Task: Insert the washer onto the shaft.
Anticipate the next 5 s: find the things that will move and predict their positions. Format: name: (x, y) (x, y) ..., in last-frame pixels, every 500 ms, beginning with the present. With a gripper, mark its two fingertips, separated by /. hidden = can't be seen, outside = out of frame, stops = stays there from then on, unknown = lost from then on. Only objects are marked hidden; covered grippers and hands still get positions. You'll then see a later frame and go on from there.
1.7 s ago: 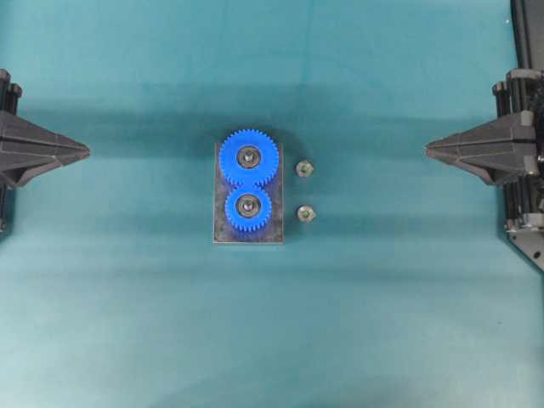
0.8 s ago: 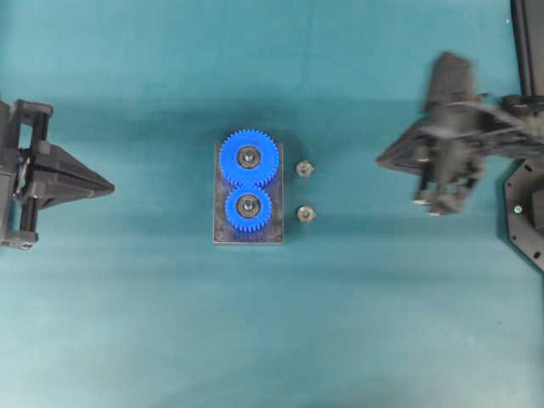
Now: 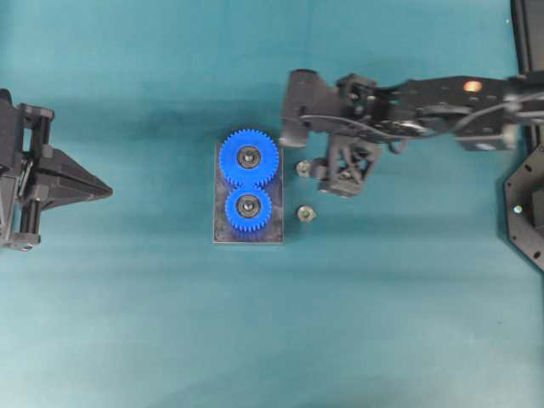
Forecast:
robot's right gripper: (309, 176)/(318, 129) (302, 182)/(310, 138) (300, 188)/(307, 146) (301, 190)/(307, 150) (302, 184)/(304, 168) (301, 175)/(303, 158) (256, 156)/(258, 138) (250, 159)/(252, 141) (246, 163)/(247, 145) (245, 165)/(247, 147) (247, 178)/(250, 140)

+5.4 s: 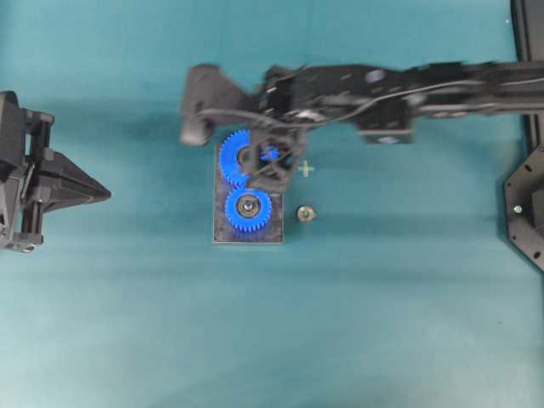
robot's right gripper: (252, 171)/(261, 128) (301, 210)/(310, 166) (303, 234)/(310, 192) (302, 238)/(308, 197) (304, 235)/(308, 203) (308, 228)/(310, 212) (303, 211)/(306, 195) (251, 208)/(253, 190) (244, 212)/(245, 195) (249, 210)/(251, 193) (249, 213)/(251, 196)

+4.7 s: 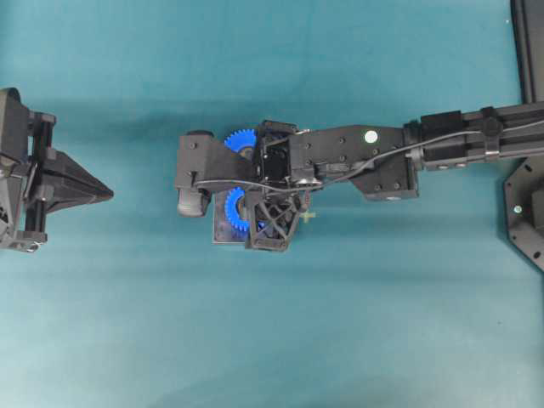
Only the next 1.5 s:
robot's right gripper: (250, 211)/(252, 193) (247, 215)/(248, 198) (247, 216)/(249, 199) (247, 231)/(251, 183)

